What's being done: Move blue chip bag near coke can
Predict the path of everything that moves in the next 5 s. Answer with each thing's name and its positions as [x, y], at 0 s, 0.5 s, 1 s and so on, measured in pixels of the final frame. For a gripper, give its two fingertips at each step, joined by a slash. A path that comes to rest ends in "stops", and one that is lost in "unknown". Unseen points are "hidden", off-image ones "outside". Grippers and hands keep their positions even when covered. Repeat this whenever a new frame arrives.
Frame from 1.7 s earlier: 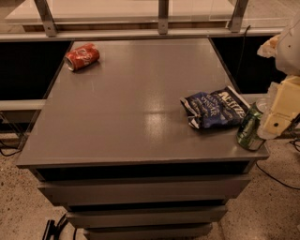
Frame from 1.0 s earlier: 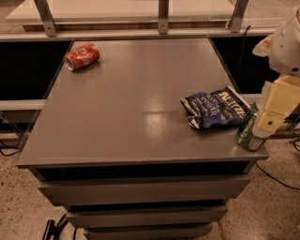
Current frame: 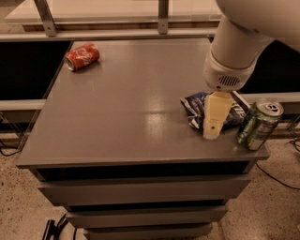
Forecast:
blue chip bag: [215, 109] [215, 109] [215, 110] [214, 111] [213, 114] [213, 117] [211, 115] [205, 110] [191, 101] [172, 86] [153, 71]
green soda can: [260, 125] [260, 125] [260, 125] [260, 125] [261, 127] [263, 130] stops
robot gripper: [210, 137]/[209, 69] [206, 141]/[206, 77] [202, 144]/[203, 84] [200, 146]/[201, 90] [200, 143]/[202, 98] [200, 137]/[202, 110] [198, 132]/[200, 114] [191, 125]/[194, 112] [180, 115]/[183, 103] [162, 99]/[165, 88] [144, 83]/[147, 73]

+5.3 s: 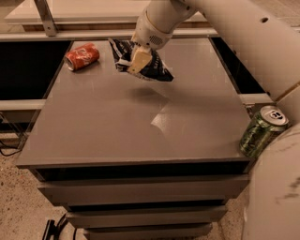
blue chip bag: [140, 61] [137, 60] [134, 59] [130, 57] [126, 54] [125, 53] [123, 52] [119, 49] [114, 47] [110, 46] [105, 45]
robot gripper: [131, 73]/[135, 63] [128, 71]/[131, 62] [124, 70]/[127, 60] [120, 68]/[124, 58] [117, 64]/[120, 55] [116, 62]/[120, 54] [115, 60]/[119, 52] [110, 58]/[114, 50] [106, 57]/[110, 48] [101, 56]/[106, 48] [97, 55]/[101, 47]

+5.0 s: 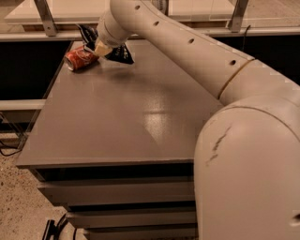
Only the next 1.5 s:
blue chip bag: [105, 45] [103, 46] [101, 54] [99, 62]
red coke can: [82, 57] [82, 57] [77, 56] [73, 54]
robot gripper: [97, 55]/[101, 47] [96, 56]/[100, 47] [96, 62]/[100, 34] [96, 68]/[100, 23]

